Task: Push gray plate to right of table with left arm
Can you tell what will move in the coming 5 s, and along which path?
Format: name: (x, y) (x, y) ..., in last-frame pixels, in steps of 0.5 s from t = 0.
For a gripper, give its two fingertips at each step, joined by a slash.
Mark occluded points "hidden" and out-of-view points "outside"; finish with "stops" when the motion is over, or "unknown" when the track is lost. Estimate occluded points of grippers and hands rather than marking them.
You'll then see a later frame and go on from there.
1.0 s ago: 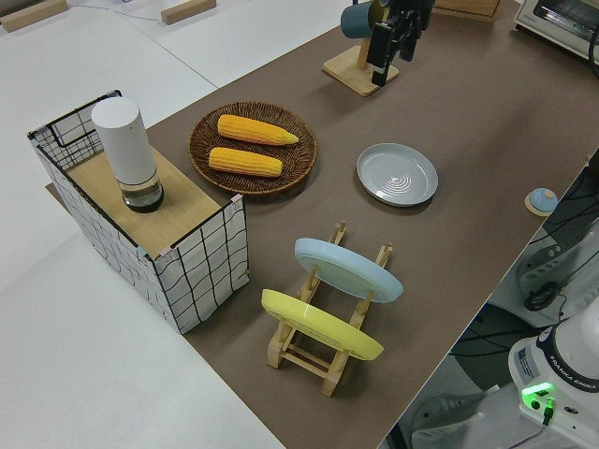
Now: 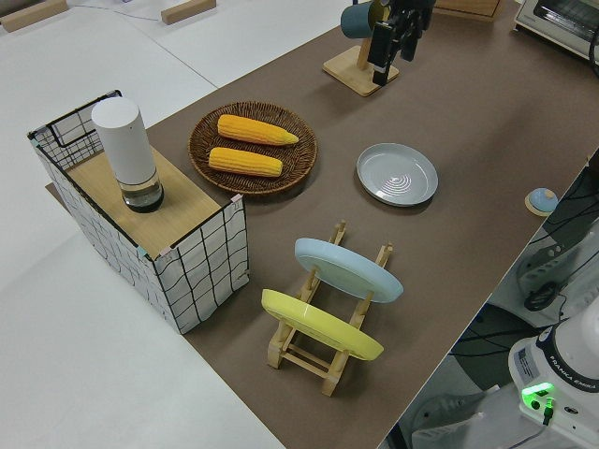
gray plate: (397, 175) (397, 175) (396, 175) (395, 173) (394, 172) (393, 172) (394, 169) (400, 160) (429, 127) (447, 110) (461, 98)
black robot gripper: (379, 83)/(407, 59) (380, 140)/(405, 115) (380, 178)/(401, 155) (378, 187)/(393, 170) (377, 196)/(385, 185) (377, 198)/(382, 190) (380, 195)/(384, 189) (389, 189)/(393, 182) (427, 155)/(431, 149) (449, 137)/(453, 131) (465, 124)/(469, 118)

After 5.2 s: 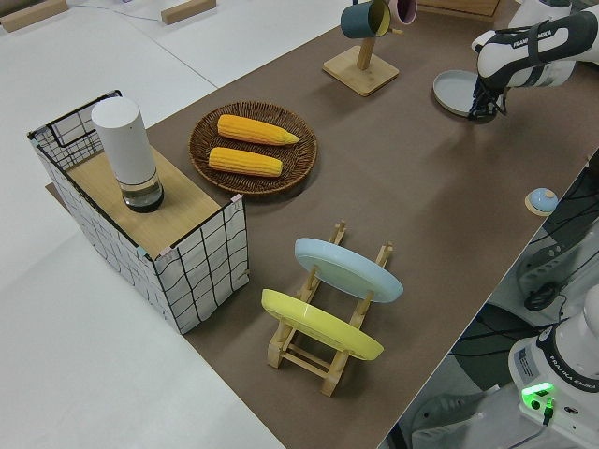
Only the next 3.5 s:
black robot gripper: (472, 119)/(475, 113) (475, 119)/(480, 109) (477, 116)/(484, 104) (478, 109)/(489, 97) (459, 94)/(474, 75) (435, 87)/(454, 67) (414, 82)/(437, 60) (393, 76)/(420, 53)

